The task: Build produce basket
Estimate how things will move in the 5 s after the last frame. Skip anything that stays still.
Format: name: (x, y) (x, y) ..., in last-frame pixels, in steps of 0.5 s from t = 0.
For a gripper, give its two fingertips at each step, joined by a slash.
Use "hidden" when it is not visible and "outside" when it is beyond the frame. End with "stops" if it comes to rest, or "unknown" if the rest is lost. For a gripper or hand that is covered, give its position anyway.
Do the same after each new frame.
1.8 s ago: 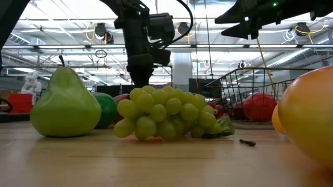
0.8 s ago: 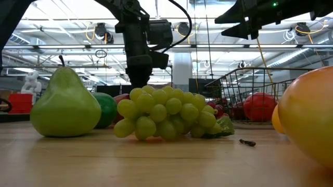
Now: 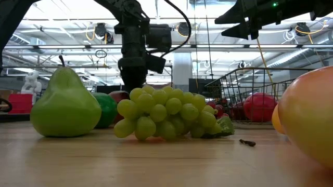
dark red mango: (124, 106) (133, 90) (153, 39) (168, 7) (174, 8) (178, 10) (180, 10) (192, 17) (212, 26) (239, 45) (265, 63)
robot's left gripper: (136, 104)/(136, 104) (155, 80)/(155, 80) (178, 21)/(178, 21) outside outside outside outside outside (134, 5)/outside stops
robot's right gripper: (215, 22)/(222, 34) (215, 23)/(222, 35) (216, 17)/(221, 30) (205, 6)/(208, 19) (180, 6)/(187, 18) (174, 6)/(181, 16) (174, 7)/(181, 16) (185, 12)/(192, 22) (206, 27)/(215, 35) (230, 43)/(242, 53) (258, 64)/(275, 70)

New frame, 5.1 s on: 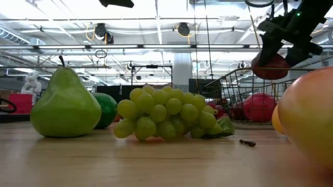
dark red mango: (271, 66) (281, 74) (281, 78) (281, 86) (281, 103) (281, 106) stops
bright green pear: (66, 102) (66, 102) (66, 102) (66, 102) (66, 102) (66, 102) (66, 102) (66, 102) (66, 102) (89, 81) (112, 59)
bright red pomegranate: (260, 107) (260, 107) (260, 107) (257, 107) (249, 107) stops
robot's left gripper: (134, 6)/outside (135, 4)/outside (135, 4)/outside (135, 4)/outside (135, 4)/outside (137, 12)/(135, 6) (119, 21)/(113, 13) (79, 36)/(60, 25) (73, 62)/(52, 53) (66, 60)/(62, 58) (83, 44)/(82, 44)
robot's right gripper: (260, 66)/(278, 72) (271, 75)/(291, 78) (273, 80)/(292, 81) (271, 83)/(290, 83) (264, 74)/(282, 79) (222, 29)/(229, 44) (209, 7)/(215, 23) (209, 6)/(214, 22) (209, 2)/(213, 20) stops

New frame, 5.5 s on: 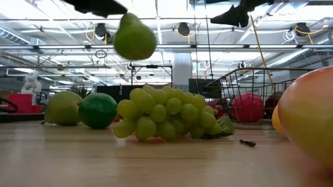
bright green pear: (135, 37) (139, 40) (144, 43) (144, 44) (145, 45) (146, 47) (156, 45) (186, 44) (221, 56) (237, 72) (252, 83)
robot's left gripper: (127, 10)/(127, 10) (139, 11)/(139, 11) (139, 19)/(139, 19) (139, 19)/(139, 19) (139, 19)/(139, 19) (140, 19)/(139, 19) (135, 14)/(133, 10) (123, 21)/(121, 17) (122, 23)/(120, 20) (124, 20)/(121, 17) (124, 20)/(121, 17)
robot's right gripper: (206, 3)/(211, 22) (180, 2)/(186, 20) (138, 18)/(149, 34) (136, 29)/(146, 44) (138, 32)/(144, 41) (139, 33)/(143, 40) (148, 31)/(152, 37) (176, 33)/(180, 37) (212, 49)/(218, 51) (228, 65)/(234, 66) (241, 77)/(248, 76)

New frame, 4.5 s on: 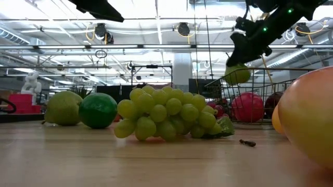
bright green pear: (237, 72) (252, 83) (258, 84) (265, 107) stops
robot's left gripper: (124, 20)/(121, 17) (124, 20)/(121, 17) (124, 20)/(122, 16) (125, 18)/(122, 14) (121, 25)/(117, 21) (95, 50)/(89, 48) (66, 70)/(61, 70) (48, 90)/(44, 92) (42, 99)/(28, 102) (42, 106)/(31, 114) (58, 115)/(48, 122)
robot's right gripper: (228, 65)/(234, 66) (241, 77)/(248, 76) (245, 79)/(252, 79) (242, 78)/(253, 78) (218, 50)/(226, 56) (215, 42)/(221, 49) stops

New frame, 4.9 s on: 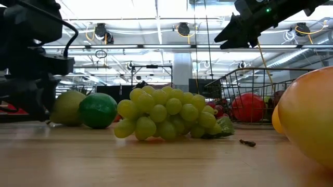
yellow-green pear: (70, 109) (77, 109) (82, 109) (91, 102) (117, 61) (144, 18) (165, 5) (175, 28) (186, 10) hidden hidden
dark green avocado: (98, 111) (105, 111) (109, 111) (113, 111) stops
robot's left gripper: (54, 113)/(44, 121) (61, 116)/(54, 122) (62, 124)/(55, 129) (64, 125)/(63, 126) (101, 72)/(101, 72) (130, 31)/(130, 31) (150, 19)/(150, 19) (162, 26)/(162, 26) (174, 2)/(174, 2) outside outside
robot's right gripper: (215, 41)/(221, 47) (215, 41)/(221, 48) (215, 41)/(220, 48) (215, 41)/(220, 48) (215, 41)/(220, 48) (216, 40)/(220, 47) (223, 37)/(226, 45) (230, 37)/(233, 46) stops

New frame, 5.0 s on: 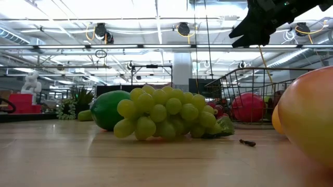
yellow-green pear: hidden hidden (210, 10) (217, 33) (224, 61) (228, 78) (234, 91) (241, 105) (242, 108) stops
robot's left gripper: outside outside (189, 10)/(189, 10) (201, 47)/(201, 47) (207, 67)/(207, 68) (206, 68)/(206, 71) (195, 50)/(196, 56) (153, 40)/(154, 41) (126, 37)/(127, 37) (120, 36)/(120, 36) (117, 31)/(117, 31)
robot's right gripper: (229, 37)/(232, 46) (230, 35)/(232, 45) (234, 16)/(233, 31) (239, 9)/(240, 22) (241, 7)/(242, 20) (241, 7)/(242, 20) (241, 9)/(242, 21) (236, 5)/(236, 19) outside/(210, 13) (160, 11)/(167, 23) (138, 21)/(145, 32)

